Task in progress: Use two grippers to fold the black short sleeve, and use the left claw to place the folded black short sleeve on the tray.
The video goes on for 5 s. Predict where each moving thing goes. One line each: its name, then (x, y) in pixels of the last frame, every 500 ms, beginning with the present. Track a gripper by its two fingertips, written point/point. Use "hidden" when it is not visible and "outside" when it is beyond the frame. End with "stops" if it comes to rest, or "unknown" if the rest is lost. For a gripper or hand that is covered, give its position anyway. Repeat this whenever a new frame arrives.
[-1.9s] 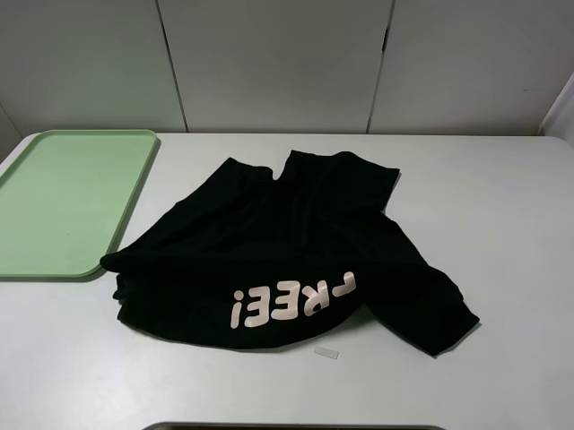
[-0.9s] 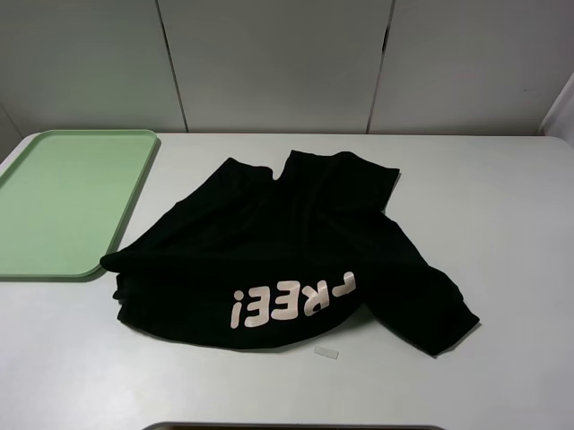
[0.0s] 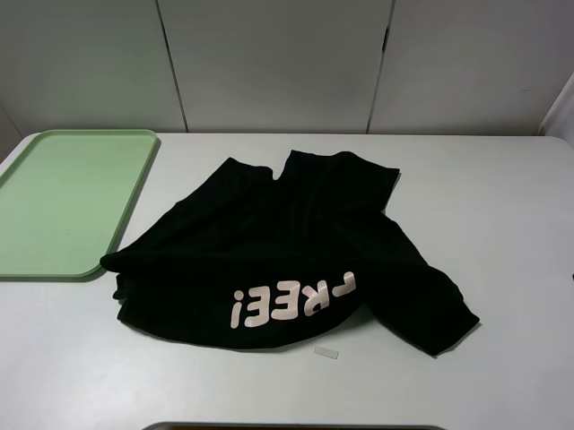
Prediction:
black short-sleeve shirt: (285, 255) (285, 255) (285, 255) (285, 255) (285, 255) (286, 255) (287, 255) (288, 255) (290, 255) (291, 255) (298, 241)
left gripper: outside outside (80, 267)/(55, 208) (99, 272)/(83, 212) (111, 285)/(105, 225) (115, 285)/(111, 225) (125, 285)/(117, 235) (134, 286)/(123, 245) (145, 288)/(140, 260) (147, 279)/(145, 267) (142, 235)/(141, 226)
right gripper: outside (512, 283)/(545, 219) (466, 297)/(497, 225) (445, 304)/(463, 238) (434, 305)/(438, 244) (429, 295)/(426, 259) (429, 289)/(428, 264) (430, 282)/(429, 269) (430, 279)/(430, 271) (431, 278)/(430, 269) (454, 235)/(454, 226)

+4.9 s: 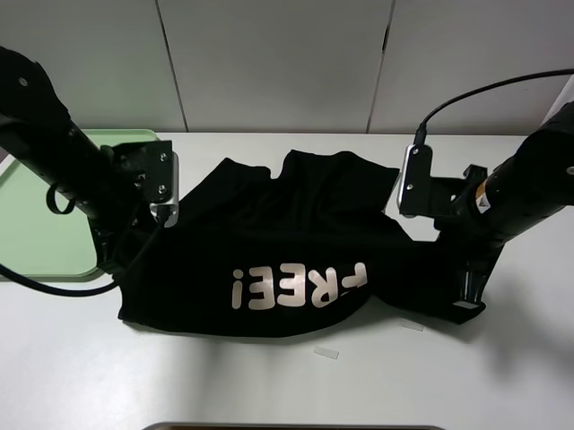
black short-sleeve shirt: (294, 250) (296, 211) (293, 172) (310, 200) (285, 212) (276, 232) (270, 263) (267, 274) stops
left gripper: (143, 256)/(143, 247) outside outside (161, 125)/(161, 116) (150, 133)/(150, 125) (142, 185)/(143, 176) (117, 242)/(119, 234) (98, 288)/(116, 247) (87, 302)/(116, 241) (102, 176)/(110, 114) (109, 73)/(99, 9)
right gripper: (442, 255)/(442, 246) outside outside (480, 104)/(480, 95) (431, 128)/(431, 120) (418, 149)/(416, 141) (408, 214)/(405, 206) (413, 237)/(402, 207) (430, 245)/(410, 188) (452, 147)/(460, 84) (466, 66)/(499, 0)

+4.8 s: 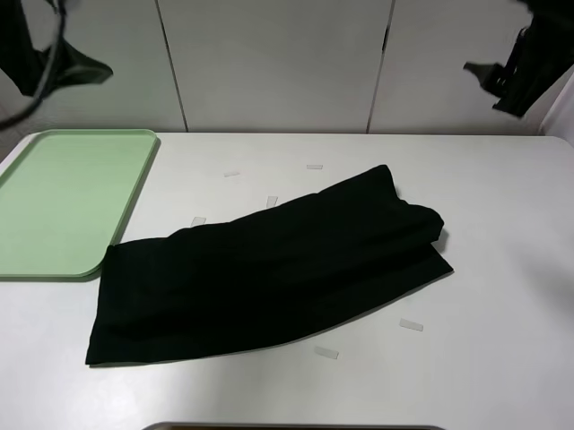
right gripper: (466, 66)/(499, 0) outside outside outside outside outside outside (451, 172)/(530, 164) (433, 178)/(492, 169) (423, 196)/(470, 189) (415, 217)/(455, 216)

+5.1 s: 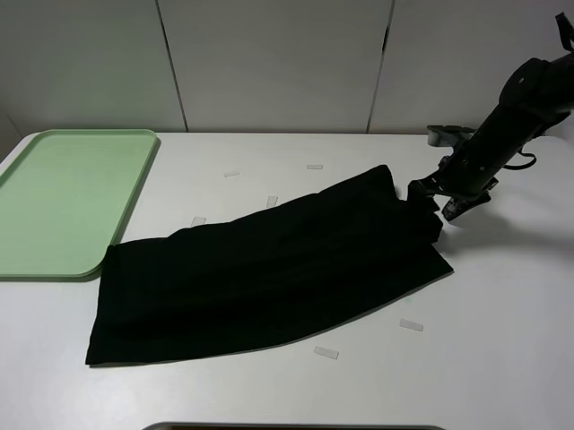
black short-sleeve shirt: (267, 275) (267, 275) (263, 276) (277, 275) (317, 261) (360, 244) (378, 246) stops
right gripper: (408, 216)/(447, 218) (388, 211)/(415, 215) (381, 218)/(394, 221) (394, 218)/(403, 221) (425, 201)/(433, 203) (458, 181)/(466, 182) (484, 194)/(492, 196) (478, 202)/(504, 204) (493, 185)/(553, 175) (502, 194)/(552, 195) (499, 206)/(534, 213)

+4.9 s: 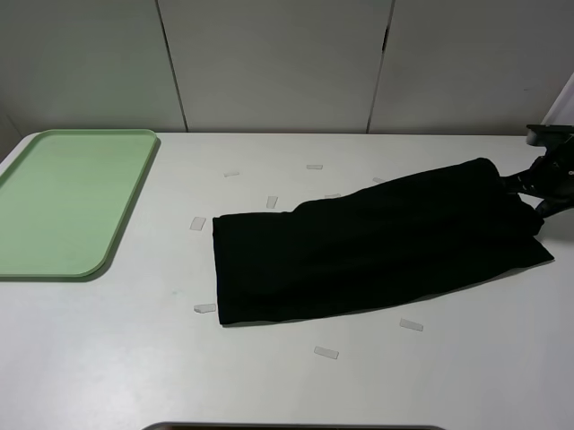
black short-sleeve shirt: (381, 247) (373, 248) (367, 248) (370, 246) (366, 247) (354, 252) (344, 255) (334, 258) (331, 258) (330, 258) (324, 264)
right gripper: (501, 206)/(540, 214) (493, 205)/(515, 211) (487, 204)/(496, 209) (485, 198)/(493, 202) (462, 193)/(470, 196) (426, 198)/(436, 200) (397, 204)/(410, 205) (369, 209)/(384, 210) (361, 196)/(389, 188) (358, 183)/(401, 165) (340, 221)/(378, 217)

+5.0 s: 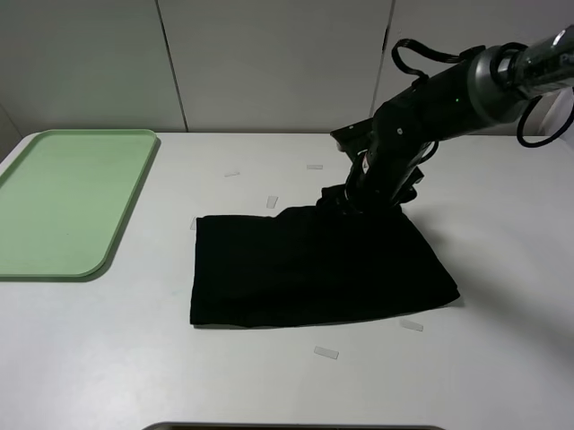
right gripper: (338, 224)/(377, 221) (343, 188)/(399, 182) (471, 65)/(536, 60) outside outside outside outside outside outside outside outside

